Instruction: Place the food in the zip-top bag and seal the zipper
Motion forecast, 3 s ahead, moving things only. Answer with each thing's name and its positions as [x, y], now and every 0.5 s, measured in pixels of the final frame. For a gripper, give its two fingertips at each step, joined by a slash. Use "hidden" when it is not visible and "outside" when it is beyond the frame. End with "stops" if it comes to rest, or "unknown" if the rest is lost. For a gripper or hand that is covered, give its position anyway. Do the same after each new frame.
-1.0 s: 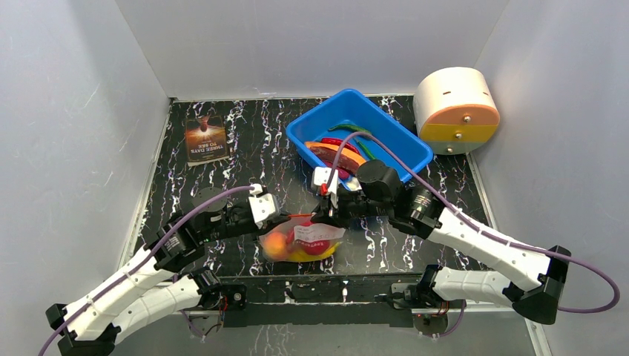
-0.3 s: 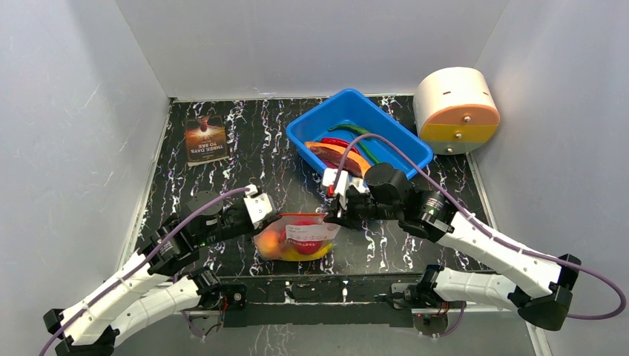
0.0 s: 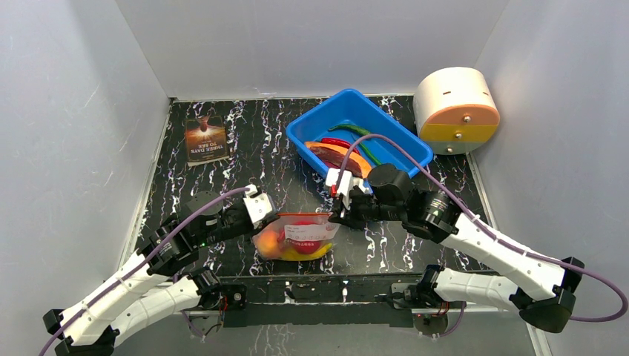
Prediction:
clear zip-top bag with red zipper: [296, 237] [296, 236] [297, 235] [289, 227] [280, 216] [261, 211] [254, 212]
orange peach: [269, 243] [269, 242] [269, 242] [261, 244] [260, 243] [255, 240] [250, 236]
red apple: [306, 238] [306, 237] [306, 236] [298, 228] [288, 215] [263, 204] [258, 197]
yellow bananas: [306, 253] [305, 252] [304, 251] [296, 245] [293, 238] [283, 224] [277, 216]
robot's left gripper: [279, 214]/[279, 214] [278, 213]/[278, 213] [278, 212]/[278, 212] [274, 203]/[274, 203] [256, 187]/[256, 187] [226, 181]/[233, 181] [231, 172]/[259, 173]
robot's right gripper: [328, 217]/[328, 216] [334, 216]/[334, 216] [340, 213]/[340, 212] [342, 212]/[351, 194] [332, 209]/[350, 180] [323, 208]/[343, 185] [329, 201]/[354, 190]

